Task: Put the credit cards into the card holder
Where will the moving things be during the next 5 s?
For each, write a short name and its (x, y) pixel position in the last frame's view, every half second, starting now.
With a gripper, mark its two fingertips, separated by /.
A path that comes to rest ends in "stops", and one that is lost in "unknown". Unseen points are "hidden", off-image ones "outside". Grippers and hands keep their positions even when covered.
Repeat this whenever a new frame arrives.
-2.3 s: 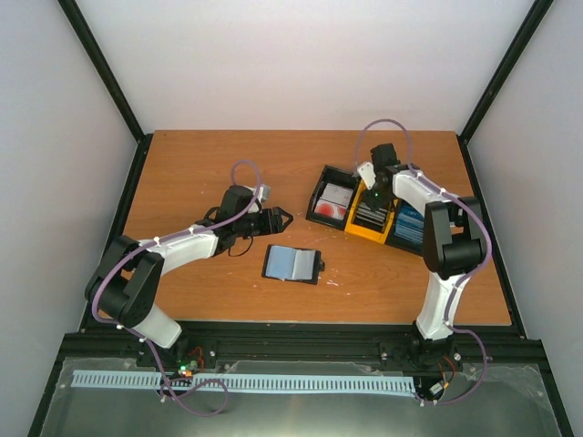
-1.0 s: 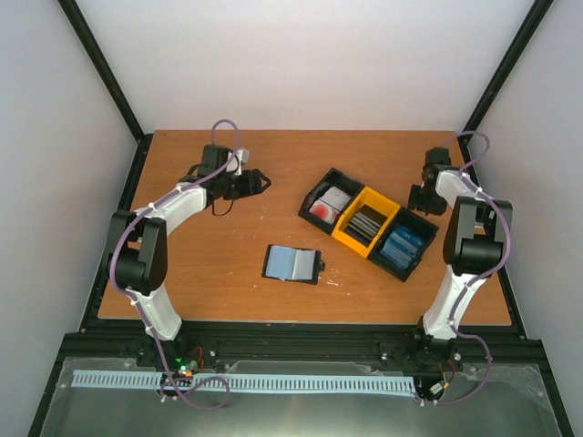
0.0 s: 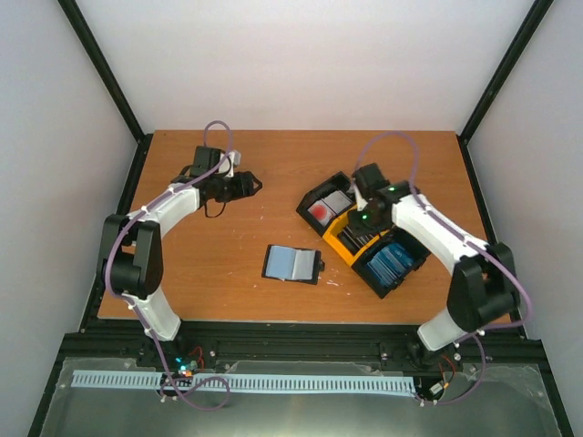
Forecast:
black and yellow three-bin card tray: (362, 234) (362, 234) (362, 234) (362, 234) (362, 234) (363, 233) (364, 232) (368, 229) (372, 226) stops
black VIP credit card: (360, 234) hidden hidden hidden hidden hidden hidden hidden (376, 223) stops
robot's right gripper: (353, 229)/(368, 226) (345, 235)/(354, 231) (347, 237)/(354, 233) (358, 228)/(362, 226) (368, 220)/(375, 217) (371, 219)/(381, 214) (375, 215)/(378, 212) (377, 213)/(379, 212) (379, 208)/(381, 208) (366, 217)/(379, 212) (358, 224)/(375, 217)

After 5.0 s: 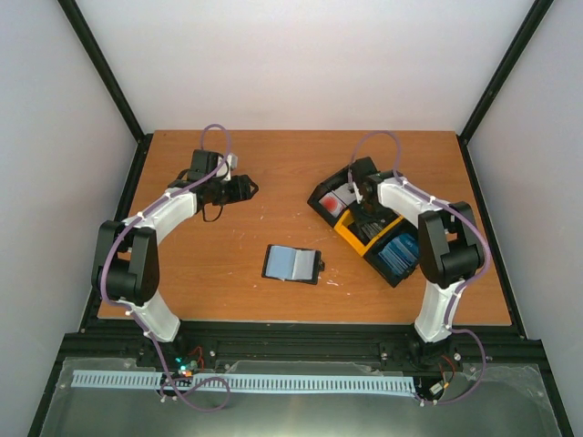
black and yellow three-bin card tray: (372, 226) (372, 226) (372, 226) (374, 223) (377, 220) (379, 218) stops
black VIP credit card: (374, 224) hidden hidden hidden hidden hidden (383, 217) stops
robot's right gripper: (359, 223)/(376, 216) (362, 229)/(380, 220) (374, 221)/(385, 215) (381, 215)/(389, 210) (381, 217)/(391, 210) (386, 206)/(388, 205) (383, 209)/(387, 207) (377, 214)/(389, 208) (374, 216)/(395, 208) (374, 213)/(384, 211) (379, 211)/(387, 209)

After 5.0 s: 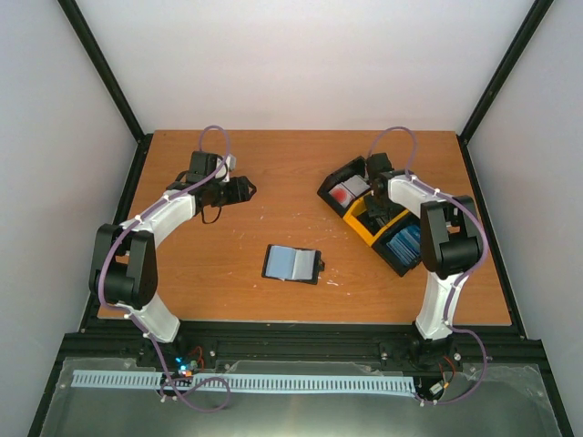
black VIP credit card: (383, 215) (384, 214) (385, 213) (386, 211) (386, 211) (386, 210) (388, 200) (396, 193) (396, 192) (387, 185) (376, 185)
robot's left gripper: (237, 193)/(255, 189) (237, 193)/(255, 189) (237, 193)/(255, 189) (237, 193)/(255, 189) (237, 193)/(255, 189) (237, 193)/(255, 189) (249, 188)/(267, 186) (303, 171)/(318, 170) (352, 174)/(361, 169) (365, 190)/(372, 182) (372, 186)/(373, 185)
robot's right gripper: (380, 211)/(387, 209) (384, 211)/(390, 209) (389, 207)/(394, 206) (398, 204)/(400, 203) (393, 206)/(400, 204) (395, 206)/(397, 206) (401, 198)/(401, 198) (397, 194)/(398, 194) (398, 193)/(399, 194) (391, 186)/(391, 187) (379, 186)/(379, 187)

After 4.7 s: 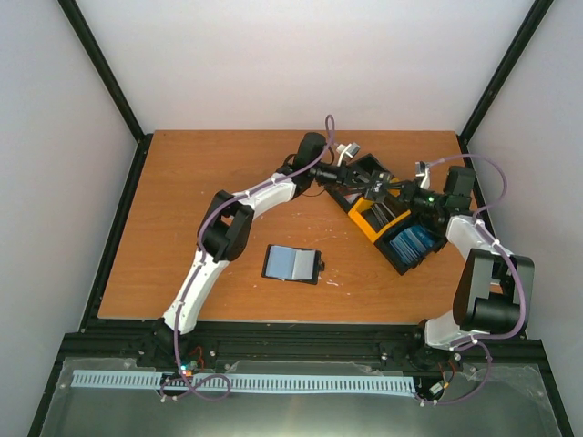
black and yellow three-bin card tray: (387, 213) (387, 213) (387, 213) (384, 214) (376, 218) (369, 220) stops
black VIP credit card: (377, 187) (375, 184) (366, 181) (346, 179) (332, 182) (324, 187) (339, 180) (343, 180) (345, 185) (353, 192) (362, 196)
robot's left gripper: (370, 189)/(374, 184) (372, 184)/(372, 184) (360, 179)/(360, 179) (336, 179)/(337, 179) (312, 190)/(313, 191) (314, 193)/(314, 194) (334, 181)/(334, 181) (338, 179)/(338, 179) (341, 184)/(341, 184) (350, 191)/(351, 190) (363, 197)/(363, 197)
robot's right gripper: (381, 187)/(382, 188) (378, 186)/(380, 188) (389, 177)/(396, 183) (423, 196)/(436, 203) (409, 208)/(422, 215) (402, 192)/(418, 200) (362, 182)/(372, 183) (354, 182)/(356, 184) (346, 188)/(347, 190) (349, 196)/(349, 196) (367, 204)/(367, 204)

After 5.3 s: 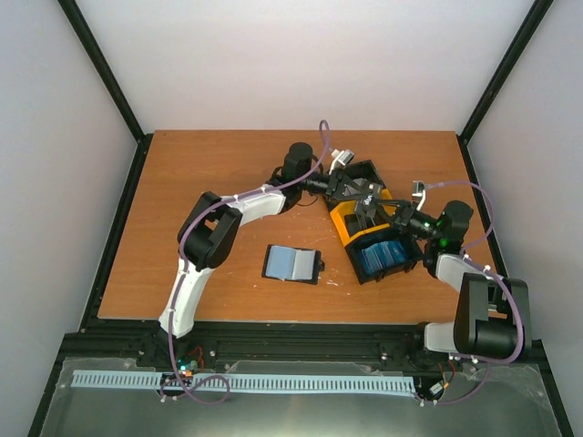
black VIP credit card: (368, 198) (359, 192) (357, 200) (357, 200) (357, 200) (357, 200) (357, 200) (357, 199) stops
black credit card: (367, 200) (358, 194) (355, 201) (355, 201) (355, 201) (355, 202) (355, 202) (355, 200) (355, 198) (356, 199) (361, 201)
robot's right gripper: (375, 201)/(375, 202) (378, 193)/(378, 195) (377, 183)/(377, 185) (373, 188)/(374, 190) (375, 183)/(375, 185) (373, 185)/(373, 186) (372, 186)/(372, 187) (367, 189)/(367, 190) (366, 187)/(366, 188) (367, 191)/(367, 191) (370, 194)/(370, 195)

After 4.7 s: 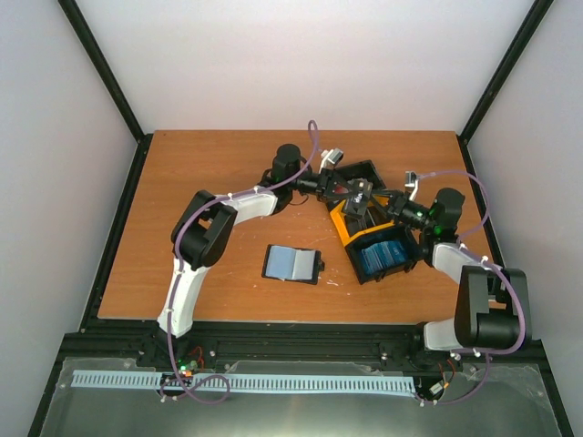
black VIP credit card: (358, 198) (352, 193) (346, 189) (327, 194) (295, 201) (278, 202) (274, 200) (275, 196) (277, 196) (285, 189) (285, 188)
black credit card: (357, 200) (365, 201) (373, 201) (373, 204) (372, 211) (375, 213) (367, 217) (370, 218) (372, 215) (372, 215) hidden
robot's left gripper: (355, 191)/(355, 191) (351, 187)/(351, 186) (344, 183)/(344, 183) (326, 187)/(326, 187) (290, 195)/(290, 195) (274, 197)/(275, 197) (272, 195)/(272, 194) (273, 190)/(274, 190) (274, 190)/(275, 190) (283, 181)/(284, 181) (282, 183)/(283, 183)
robot's right gripper: (369, 193)/(369, 194) (380, 191)/(380, 192) (386, 194)/(386, 194) (381, 195)/(381, 195) (373, 206)/(373, 206) (378, 195)/(379, 195) (373, 206)/(374, 206) (361, 211)/(368, 210) (348, 196)/(365, 196) (299, 189)/(314, 194) (299, 192)/(305, 194)

